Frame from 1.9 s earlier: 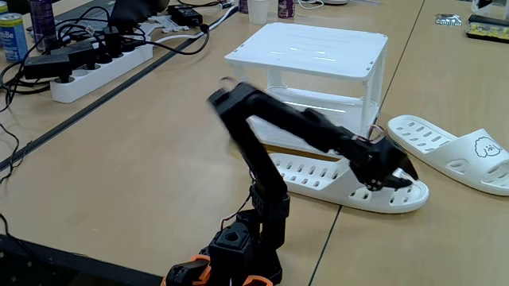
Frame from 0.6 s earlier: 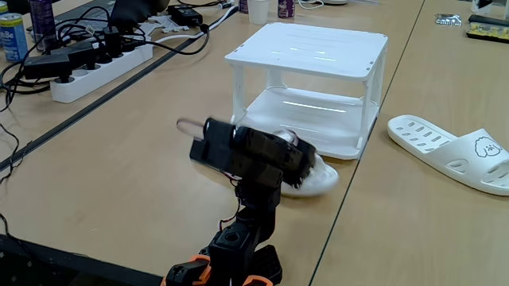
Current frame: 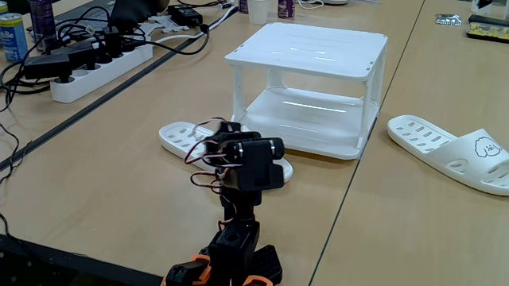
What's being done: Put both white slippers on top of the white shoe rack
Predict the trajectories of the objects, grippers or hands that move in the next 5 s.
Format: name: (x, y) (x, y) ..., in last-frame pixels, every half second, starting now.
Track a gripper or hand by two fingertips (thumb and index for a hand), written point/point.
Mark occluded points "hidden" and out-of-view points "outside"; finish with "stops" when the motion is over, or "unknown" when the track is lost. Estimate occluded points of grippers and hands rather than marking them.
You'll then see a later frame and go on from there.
white slipper with dog print: (226, 153) (226, 153) (226, 153) (226, 153) (214, 151) (203, 141) (186, 123) (126, 75) (175, 6) (273, 10) (286, 17)
gripper: (220, 144)/(220, 145) (275, 109)/(275, 110) (273, 159)/(273, 160) (270, 152)/(267, 162) (245, 138)/(241, 153) (211, 126)/(209, 141) (192, 115)/(192, 118) (130, 67)/(130, 69) outside outside (287, 6)/(287, 8)

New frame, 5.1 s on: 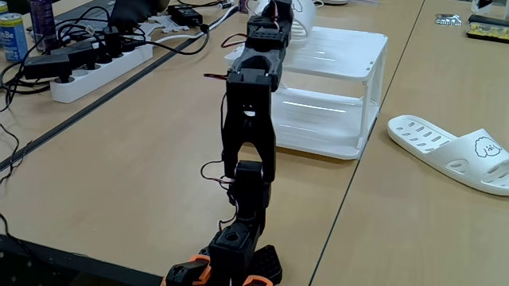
white slipper with dog print: (284, 19) (278, 30) (273, 36) stops
gripper: (281, 6)/(281, 8) (275, 20)/(275, 21) (271, 24)/(268, 34) (244, 23)/(242, 33) (250, 22)/(247, 33) (260, 20)/(257, 31) (393, 21)/(390, 32) (460, 78)/(459, 81) (457, 111)/(457, 112) (438, 124)/(438, 125) (455, 148)/(455, 149)

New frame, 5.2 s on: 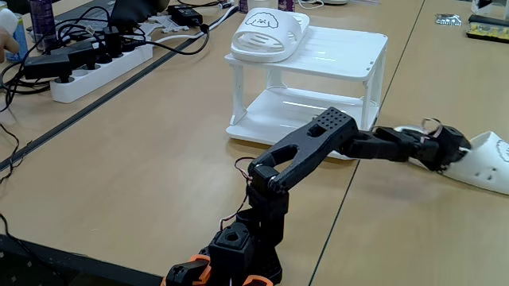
white slipper with dog print: (461, 160) (460, 169) (460, 172) (460, 172) (461, 172) (463, 174) (470, 184) (474, 189) stops
human hand: (2, 60)/(17, 50) (1, 30)/(9, 22) outside (2, 30)/(12, 14) (6, 43)/(17, 26) (9, 48)/(21, 31) outside outside outside outside outside
gripper: (474, 157)/(474, 158) (499, 172)/(498, 173) (481, 153)/(474, 162) (492, 124)/(484, 137) (506, 156)/(497, 168) outside outside outside (495, 165)/(494, 165) (460, 197)/(459, 197) (427, 192)/(426, 192)

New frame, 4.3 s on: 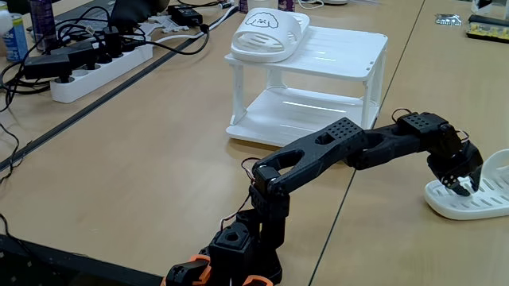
white slipper with dog print: (474, 189) (474, 189) (474, 189) (473, 189) (468, 188) (464, 188) (464, 188) (455, 188) (444, 188) stops
gripper: (476, 195)/(475, 195) (433, 195)/(432, 195) (448, 150)/(447, 151) (441, 187)/(441, 188) (424, 197)/(424, 197) (406, 168)/(405, 168) (427, 181)/(426, 181) (417, 199)/(417, 199) (377, 202)/(377, 202) (393, 158)/(393, 158) (445, 143)/(444, 144)

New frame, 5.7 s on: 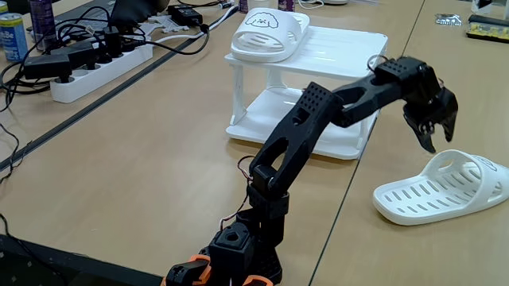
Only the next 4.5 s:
white slipper with dog print: (446, 188) (446, 188) (446, 188) (415, 184) (362, 178) (330, 176) (331, 179) (332, 181) stops
human hand: outside (2, 45)/(7, 38) (1, 34)/(7, 29) outside outside outside outside outside outside outside
gripper: (450, 142)/(442, 148) (469, 144)/(461, 151) (476, 160)/(469, 166) (475, 165)/(474, 166) (424, 155)/(422, 156) (351, 137)/(350, 138) (365, 128)/(358, 136) (329, 95)/(327, 99) (272, 143)/(272, 144) (285, 180)/(285, 180)

